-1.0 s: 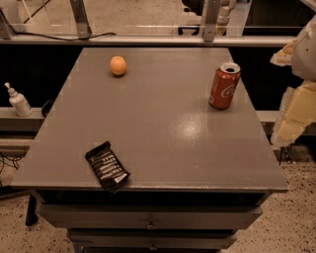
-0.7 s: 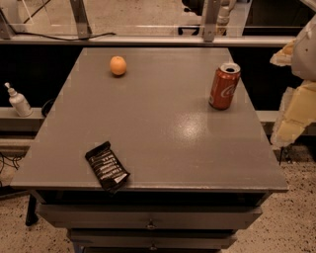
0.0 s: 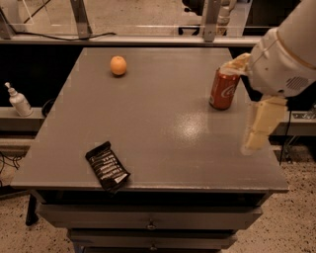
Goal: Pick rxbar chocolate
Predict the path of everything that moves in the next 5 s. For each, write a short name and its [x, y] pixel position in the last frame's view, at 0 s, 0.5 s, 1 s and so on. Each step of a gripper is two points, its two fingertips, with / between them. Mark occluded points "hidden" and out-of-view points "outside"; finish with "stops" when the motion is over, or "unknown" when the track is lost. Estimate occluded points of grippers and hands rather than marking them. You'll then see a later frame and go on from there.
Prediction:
black rxbar chocolate bar: [108, 167] [108, 167] [108, 167] [108, 167] [108, 167] [108, 167] [108, 167] [108, 167] [108, 167] [107, 163] [109, 153]
robot gripper with yellow fingers: [245, 151]/[221, 70] [202, 167]/[174, 84] [159, 182]/[136, 91] [148, 185]/[136, 95] [137, 189]/[137, 99] [125, 192]/[135, 105] [112, 194]/[132, 114] [98, 197]/[128, 123] [93, 201]/[125, 130] [96, 190]/[119, 146] [106, 168]/[120, 146]

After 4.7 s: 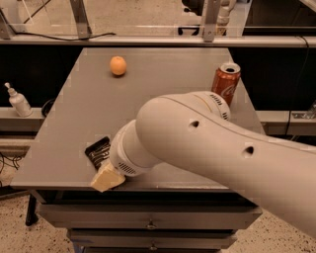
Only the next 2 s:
black rxbar chocolate bar: [107, 162] [111, 149] [115, 144] [122, 135] [135, 113]
robot gripper with yellow fingers: [97, 186]/[118, 151] [110, 159]/[121, 144] [117, 148]/[125, 140] [125, 139]/[132, 131] [141, 115]/[146, 108]

